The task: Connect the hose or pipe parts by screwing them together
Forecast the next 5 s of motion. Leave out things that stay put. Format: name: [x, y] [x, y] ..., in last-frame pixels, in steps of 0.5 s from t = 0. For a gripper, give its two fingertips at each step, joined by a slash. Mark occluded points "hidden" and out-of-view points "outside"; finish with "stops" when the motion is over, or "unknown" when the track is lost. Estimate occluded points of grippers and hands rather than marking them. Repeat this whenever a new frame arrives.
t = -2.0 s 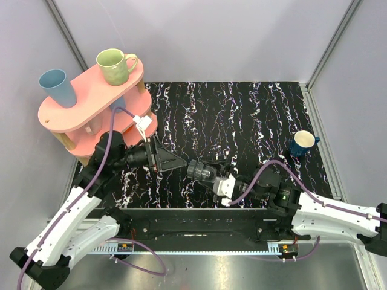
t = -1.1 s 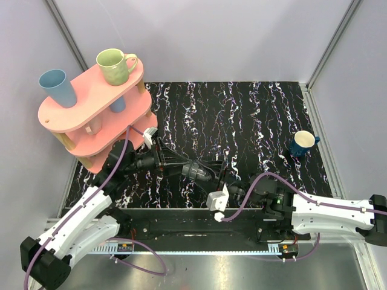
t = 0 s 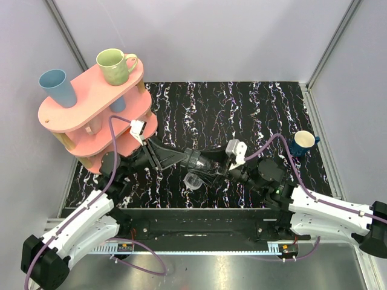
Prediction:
grey and clear pipe fitting: [196, 169] [194, 175] [204, 170] [201, 171] [200, 169] [202, 168] [206, 168] [209, 167] [201, 168] [196, 167] [195, 169]
left gripper: [189, 153]/[187, 157] [189, 159]/[187, 169] [186, 157]/[188, 169] [188, 160]/[189, 162] [190, 161]/[191, 163] [190, 158]/[192, 163] [186, 154]/[190, 163] [187, 155]/[189, 162] [189, 158]/[190, 160] stops
right gripper: [201, 153]/[192, 172] [198, 160]/[192, 176] [205, 157]/[198, 175] [199, 159]/[198, 180] [200, 159]/[197, 179] [204, 157]/[198, 178] [210, 157]/[203, 177] [213, 155]/[207, 175] [201, 157]/[198, 178] [197, 158]/[195, 178] [197, 158]/[194, 178]

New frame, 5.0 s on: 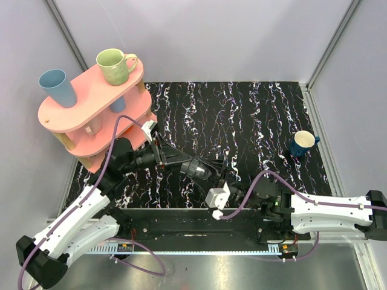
grey and clear pipe fitting: [195, 169] [189, 177] [188, 184] [200, 173] [196, 168] [192, 168] [190, 170] [189, 173] [198, 167] [195, 172] [192, 172]
left gripper: [190, 160]/[192, 159] [186, 162]/[184, 169] [186, 165]/[183, 179] [178, 154]/[183, 163] [181, 159]/[183, 163] [183, 158]/[182, 164] [184, 156]/[181, 165] [184, 155]/[181, 168] [176, 151]/[183, 161] [184, 158]/[186, 161] [187, 166]/[188, 167]
right gripper: [197, 158]/[193, 178] [193, 162]/[186, 182] [195, 168]/[185, 186] [204, 162]/[197, 182] [197, 160]/[194, 179] [194, 158]/[191, 177] [194, 156]/[187, 176] [193, 156]/[186, 176] [201, 154]/[195, 175] [195, 162]/[191, 182] [191, 161]/[187, 182]

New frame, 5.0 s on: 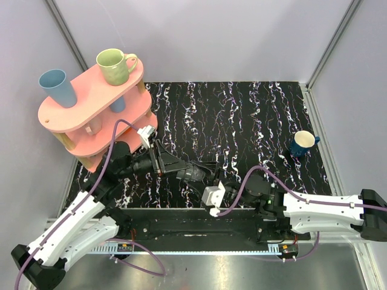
grey and clear pipe fitting: [192, 172] [196, 172] [196, 174] [196, 179] [205, 171] [211, 165] [201, 166] [198, 170] [196, 171] [195, 175] [198, 174]
left gripper: [187, 166]/[188, 167] [189, 165]/[189, 167] [191, 164]/[191, 167] [189, 162]/[187, 174] [185, 157]/[188, 170] [189, 159]/[191, 162] [190, 164]/[191, 164] [190, 164]/[190, 165] [188, 165]/[187, 168] [185, 166]/[186, 175] [187, 162]/[187, 173]
right gripper: [191, 161]/[187, 182] [197, 161]/[191, 181] [199, 161]/[193, 181] [200, 162]/[192, 179] [207, 157]/[200, 173] [210, 155]/[208, 175] [198, 159]/[198, 179] [197, 159]/[196, 180] [197, 159]/[193, 181] [198, 160]/[190, 177] [200, 158]/[193, 174]

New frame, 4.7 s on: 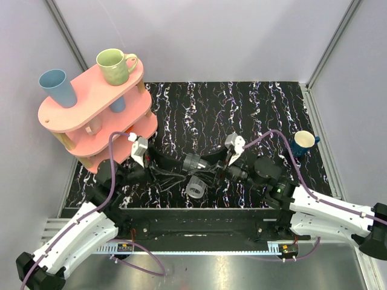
grey and clear pipe fitting: [196, 174] [199, 174] [202, 174] [201, 173] [199, 175] [205, 178] [205, 176] [203, 175] [197, 176] [189, 180] [200, 175]
left gripper: [186, 164]/[186, 178] [188, 161]/[188, 170] [189, 159]/[190, 162] [190, 163]/[190, 165] [189, 169]/[188, 173] [184, 167]/[184, 185] [187, 165]/[188, 178] [193, 165]/[194, 168] [192, 163]/[191, 168] [189, 161]/[186, 174] [186, 162]/[187, 177]
right gripper: [200, 157]/[191, 172] [200, 159]/[195, 177] [201, 162]/[198, 182] [200, 161]/[197, 183] [200, 161]/[194, 182] [208, 161]/[199, 180] [206, 161]/[200, 181] [201, 163]/[198, 184] [197, 162]/[193, 183] [194, 164]/[186, 183] [204, 161]/[199, 174]

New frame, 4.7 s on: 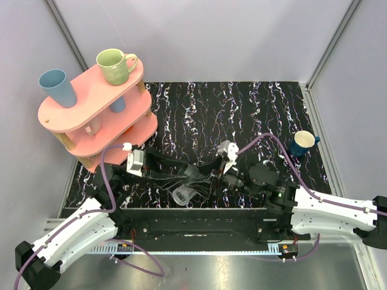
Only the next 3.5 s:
grey and clear pipe fitting: [188, 183] [208, 169] [228, 156] [233, 149] [231, 146] stops
left gripper: [190, 164]/[187, 178] [183, 161]/[186, 177] [175, 158]/[185, 176] [166, 157]/[179, 176] [161, 157]/[176, 175] [160, 156]/[175, 173] [155, 153]/[172, 169] [147, 149]/[166, 163]
right gripper: [195, 168]/[186, 184] [209, 157]/[208, 167] [222, 146]/[230, 151] [224, 142]/[235, 141] [220, 137]/[230, 139] [218, 133]/[225, 146] [231, 151]/[239, 168] [238, 157]/[249, 177]

